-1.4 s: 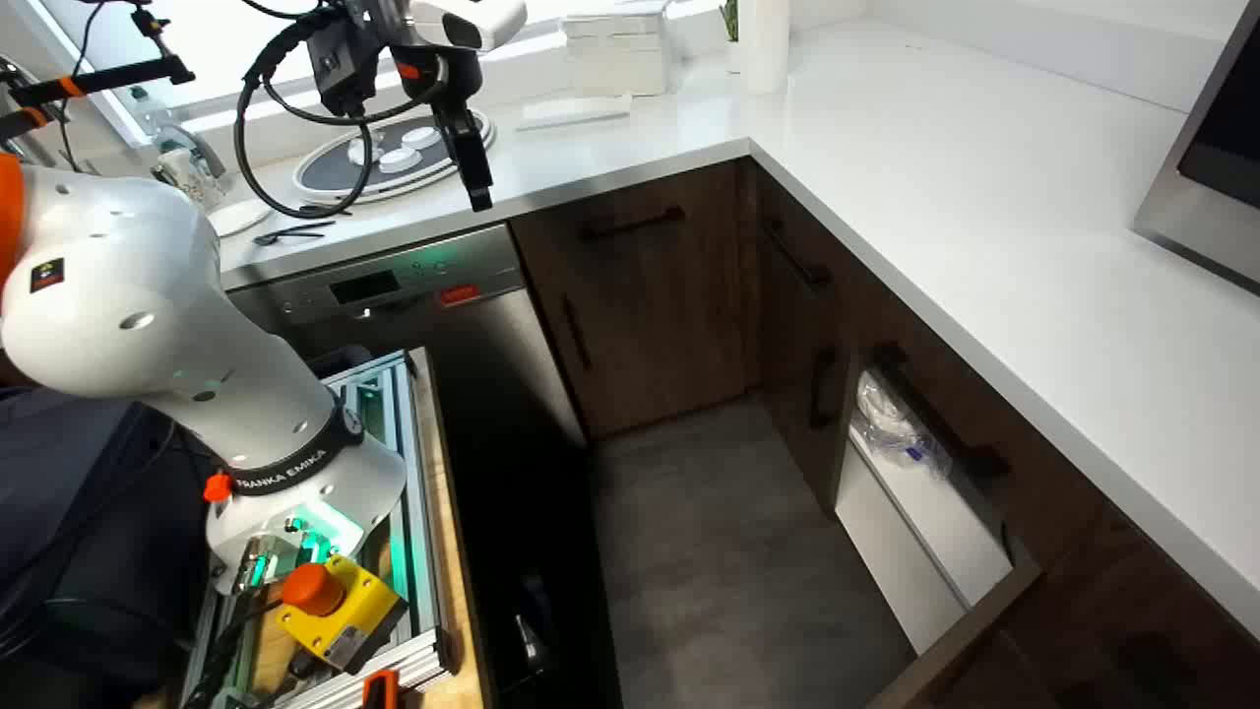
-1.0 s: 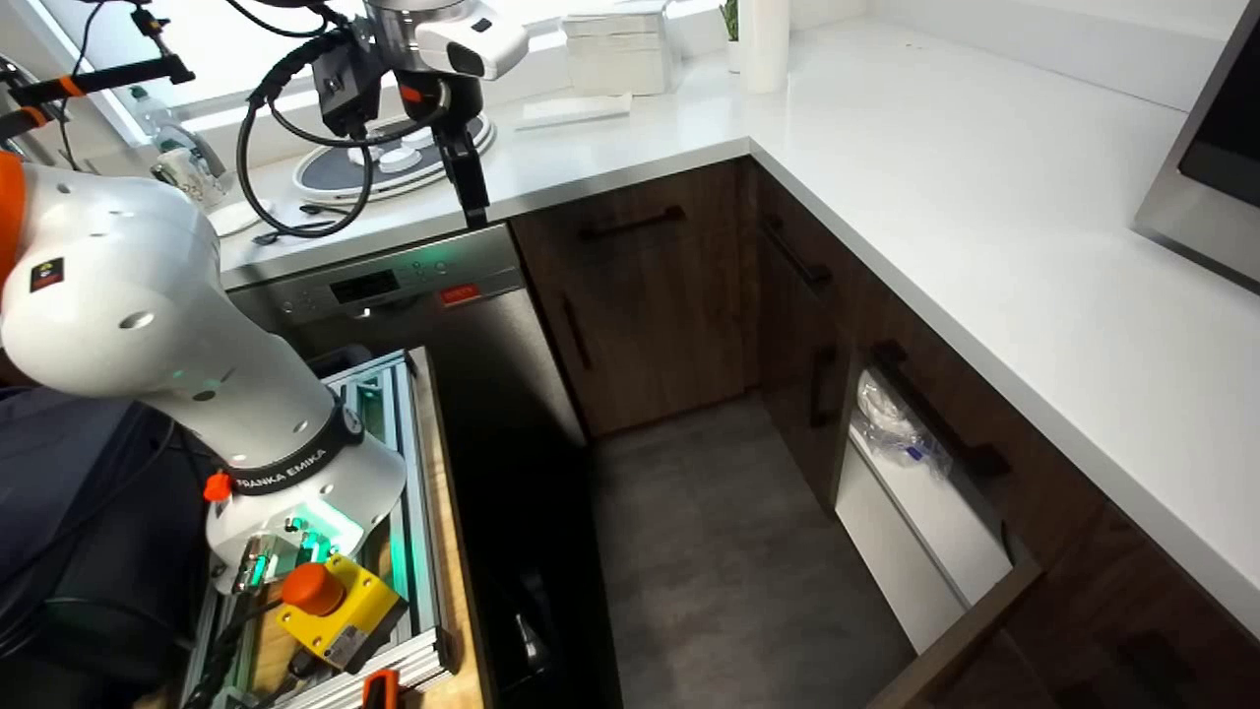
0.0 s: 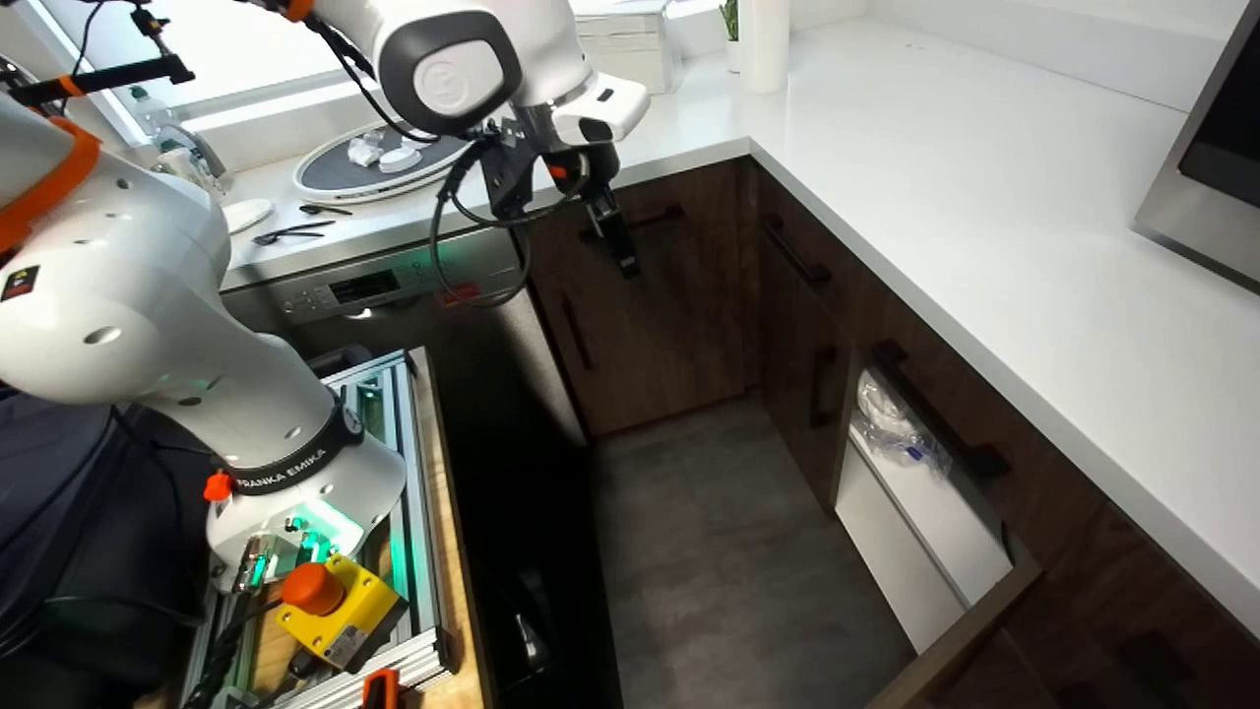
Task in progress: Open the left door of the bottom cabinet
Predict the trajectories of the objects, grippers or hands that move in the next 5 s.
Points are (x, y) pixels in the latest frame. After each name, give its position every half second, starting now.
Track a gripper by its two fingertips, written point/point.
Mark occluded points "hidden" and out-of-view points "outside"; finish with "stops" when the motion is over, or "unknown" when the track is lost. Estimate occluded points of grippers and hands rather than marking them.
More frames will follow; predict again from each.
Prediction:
gripper: (633, 274)/(614, 239) (707, 322)/(687, 285) (763, 334)/(742, 300) (761, 339)/(743, 305) (770, 340)/(752, 306) (807, 357)/(786, 325) (820, 364)/(797, 334) (831, 360)/(811, 336) (830, 357)/(823, 347) (823, 358)/(820, 354) (796, 363)/(794, 358)

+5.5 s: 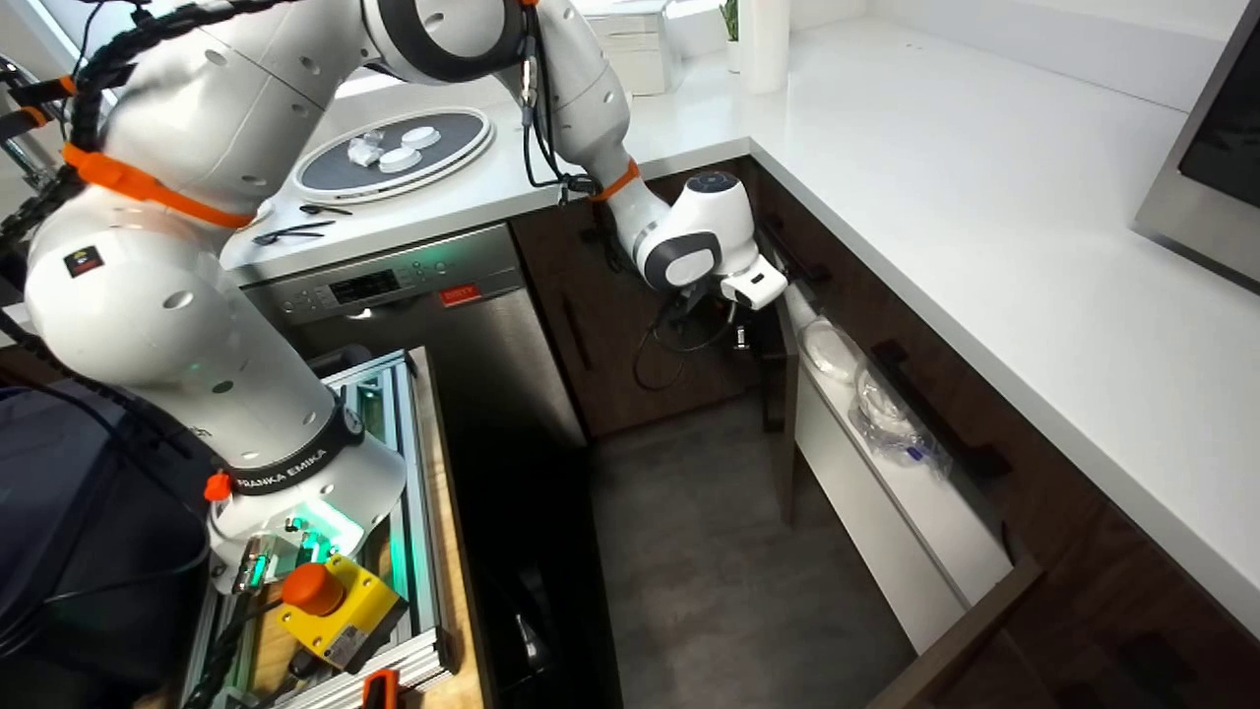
dark wooden cabinet door: (780, 382) (807, 378) (807, 378) (807, 378) (807, 378) (807, 378) (807, 378) (807, 378) (802, 379) (792, 381) (765, 379)
gripper: (751, 361)/(752, 353) (725, 333)/(734, 303) (736, 329)/(747, 291) (784, 347)/(779, 309) (822, 356)/(801, 324) (834, 356)/(807, 330) (836, 362)/(821, 348) (832, 361)/(826, 355) (825, 362)/(821, 356) (803, 366)/(800, 360) (753, 369)/(754, 363)

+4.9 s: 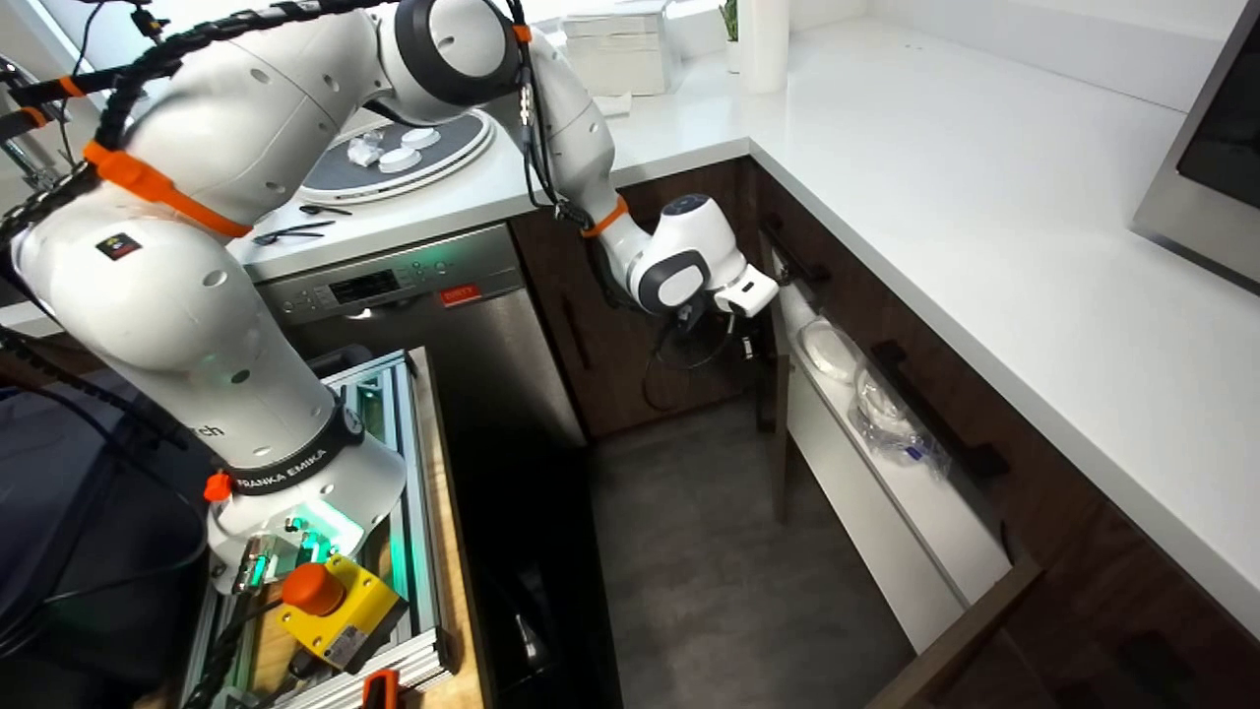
dark wooden cabinet door: (774, 382) (739, 372) (717, 363) (715, 362) (715, 362) (715, 362) (715, 362) (715, 362) (715, 362) (708, 358) (702, 354)
gripper: (769, 369)/(769, 363) (707, 365)/(709, 359) (661, 345)/(677, 327) (655, 331)/(684, 305) (641, 300)/(672, 277) (658, 305)/(687, 288) (696, 325)/(706, 318) (702, 328)/(702, 328) (695, 324)/(695, 324) (685, 318)/(685, 317) (674, 302)/(674, 302)

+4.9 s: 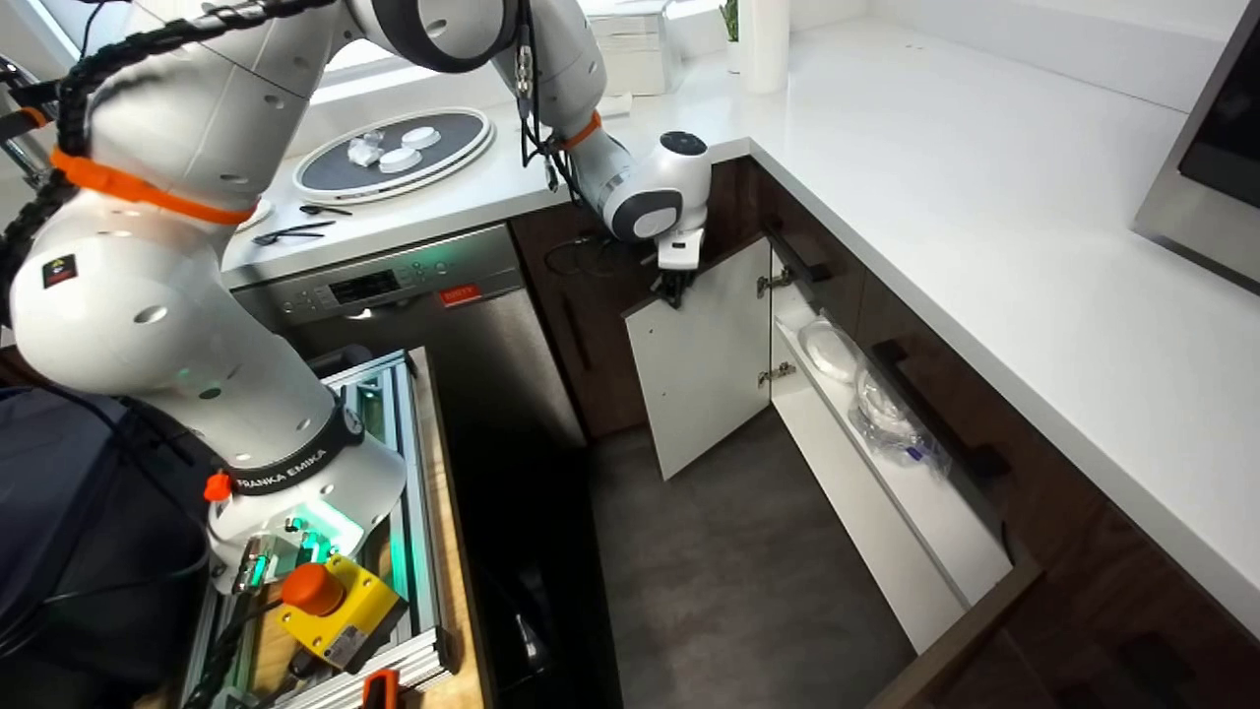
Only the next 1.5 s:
gripper: (675, 305)/(675, 305) (672, 289)/(672, 288) (677, 301)/(682, 297) (677, 293)/(693, 274)

